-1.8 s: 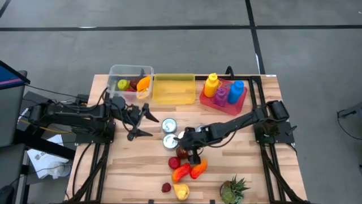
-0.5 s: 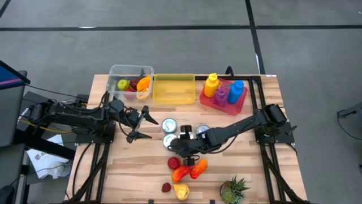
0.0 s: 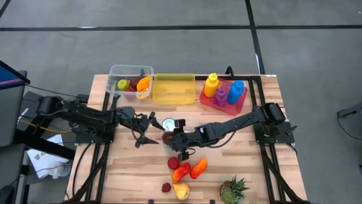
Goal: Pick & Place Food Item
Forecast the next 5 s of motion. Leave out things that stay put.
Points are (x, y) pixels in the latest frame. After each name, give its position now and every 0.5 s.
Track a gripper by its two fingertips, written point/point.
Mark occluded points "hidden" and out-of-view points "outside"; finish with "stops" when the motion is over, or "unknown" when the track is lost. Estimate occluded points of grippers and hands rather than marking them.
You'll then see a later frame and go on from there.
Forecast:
dark red apple: (169, 138) (168, 138) (167, 137) (166, 137) (164, 128) (159, 106) (144, 81) (140, 76) (136, 80) (132, 83) (129, 84)
robot's left gripper: (164, 131)/(159, 144) (171, 132)/(165, 146) (173, 135)/(169, 145) (173, 134)/(169, 144) (173, 134)/(169, 144) (166, 109)/(167, 120) (141, 75)/(149, 81) (138, 75)/(146, 82) (136, 71)/(146, 79) (141, 75)/(149, 86) (145, 80)/(152, 92)
robot's right gripper: (170, 143)/(169, 136) (169, 143)/(168, 136) (168, 142)/(167, 135) (164, 150)/(163, 134) (157, 166)/(156, 149) (190, 151)/(193, 135) (192, 152)/(194, 137) (192, 151)/(194, 136) (191, 149)/(193, 135) (194, 161)/(192, 148) (201, 176)/(198, 163)

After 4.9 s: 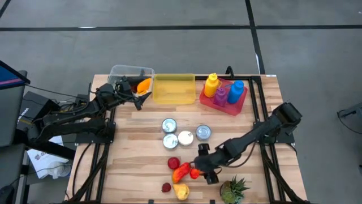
red-orange mango: (199, 168) hidden hidden hidden (186, 152) (167, 125) (164, 114) (162, 113) (162, 113) (157, 106) (142, 84)
robot's left gripper: (145, 80)/(152, 92) (145, 80)/(152, 92) (145, 80)/(152, 92) (145, 81)/(152, 92) (154, 97)/(154, 111) (160, 112)/(156, 127) (164, 109)/(160, 124) (171, 109)/(169, 123) (171, 112)/(170, 119) (164, 104)/(165, 111) (142, 81)/(147, 86)
robot's right gripper: (199, 174)/(197, 162) (201, 177)/(197, 165) (201, 172)/(199, 162) (199, 166)/(198, 160) (180, 154)/(179, 147) (159, 125)/(161, 117) (157, 115)/(159, 108) (156, 116)/(158, 109) (155, 117)/(158, 106) (157, 127)/(160, 109) (163, 139)/(164, 123)

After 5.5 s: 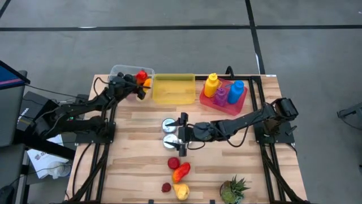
red-orange mango: (141, 77) (144, 86) stops
robot's left gripper: (138, 76)/(145, 82) (136, 73)/(146, 82) (151, 89)/(154, 100) (155, 100)/(155, 115) stops
robot's right gripper: (164, 142)/(165, 126) (167, 143)/(167, 129) (187, 170)/(182, 157) (188, 175)/(182, 159) (187, 180)/(180, 166) (187, 176)/(184, 166) (190, 173)/(188, 166) (187, 175)/(184, 162) (185, 179)/(181, 166) (183, 178)/(179, 165) (181, 178)/(177, 166)

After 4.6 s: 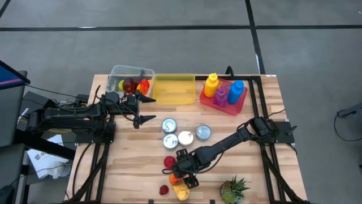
red-orange mango: (178, 175) (178, 175) (179, 174) (171, 174) (156, 167) (150, 149) (149, 137) (149, 130) (149, 122) (149, 118) (149, 116)
robot's left gripper: (156, 101)/(156, 116) (156, 101)/(156, 116) (156, 101)/(156, 116) (156, 102)/(156, 117) (157, 106)/(155, 121) (150, 108)/(147, 122) (153, 110)/(149, 125) (147, 120)/(138, 136) (160, 117)/(154, 133) (160, 117)/(158, 125) (159, 108)/(160, 116)
robot's right gripper: (183, 178)/(179, 165) (181, 179)/(177, 167) (182, 176)/(179, 169) (180, 176)/(178, 168) (153, 170)/(150, 161) (150, 153)/(148, 145) (149, 136)/(149, 128) (149, 132)/(150, 124) (149, 125)/(151, 117) (149, 127)/(151, 119) (149, 133)/(152, 119)

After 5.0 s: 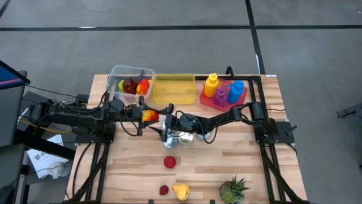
red-orange mango: (149, 116) (148, 113) (138, 96) (133, 83) (134, 85) stops
robot's left gripper: (159, 108)/(160, 116) (157, 105)/(158, 113) (145, 89)/(149, 96) (136, 74)/(141, 78) (134, 70)/(144, 77) (145, 79)/(151, 90) (156, 104)/(155, 118) stops
robot's right gripper: (149, 133)/(152, 119) (150, 131)/(154, 118) (152, 131)/(156, 118) (152, 133)/(156, 120) (153, 135)/(156, 122) (164, 152)/(163, 138) (177, 170)/(171, 154) (173, 170)/(167, 155) (174, 173)/(168, 158) (178, 170)/(173, 156) (179, 171)/(176, 158)

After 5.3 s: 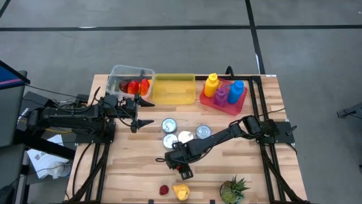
round red fruit: (176, 165) (159, 162) (140, 151) (139, 119) (142, 107) (140, 104) (138, 104) (137, 104) (137, 104) (138, 105) (139, 103)
robot's left gripper: (155, 106)/(154, 120) (152, 102)/(153, 116) (138, 89)/(144, 102) (130, 85)/(138, 96) (137, 93)/(141, 106) (138, 95)/(140, 109) (139, 96)/(141, 110) (141, 99)/(141, 110) stops
robot's right gripper: (179, 169)/(176, 161) (164, 172)/(161, 163) (140, 155)/(137, 146) (137, 121)/(137, 112) (141, 110)/(141, 102) (138, 108)/(139, 99) (136, 108)/(136, 98) (135, 111)/(135, 101) (135, 113)/(135, 102) (135, 115)/(135, 102) (137, 119)/(136, 102)

